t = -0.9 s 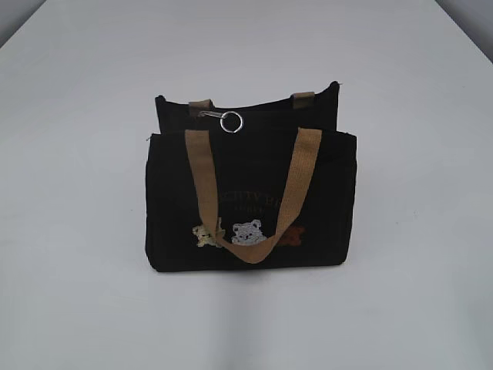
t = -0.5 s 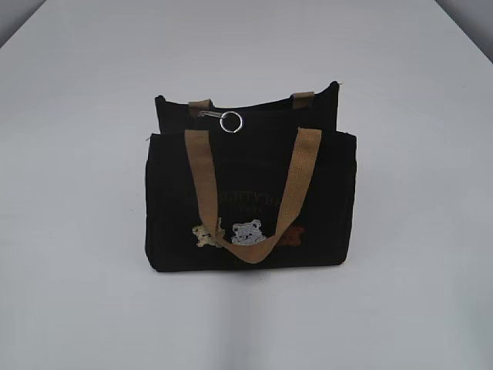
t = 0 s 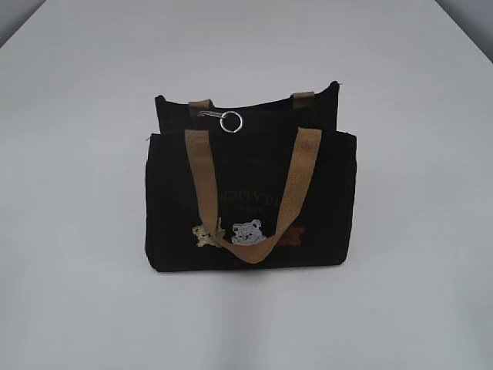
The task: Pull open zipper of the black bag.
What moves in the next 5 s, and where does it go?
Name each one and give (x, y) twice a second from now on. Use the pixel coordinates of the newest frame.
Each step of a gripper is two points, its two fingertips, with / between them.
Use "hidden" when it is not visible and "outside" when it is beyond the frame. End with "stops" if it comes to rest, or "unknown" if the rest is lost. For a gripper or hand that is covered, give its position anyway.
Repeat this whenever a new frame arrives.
robot's left gripper: outside (22, 112)/(44, 122) (145, 154)/(166, 175) (184, 167)/(186, 170) (184, 167)/(186, 170) (182, 167)/(185, 170) (186, 164)/(188, 167) (144, 187)/(161, 190) outside/(4, 174) outside outside
robot's right gripper: outside outside outside (460, 199)/(491, 167) (234, 121)/(250, 88) (224, 119)/(225, 117) (352, 122)/(353, 122) (395, 170)/(427, 169) outside outside outside

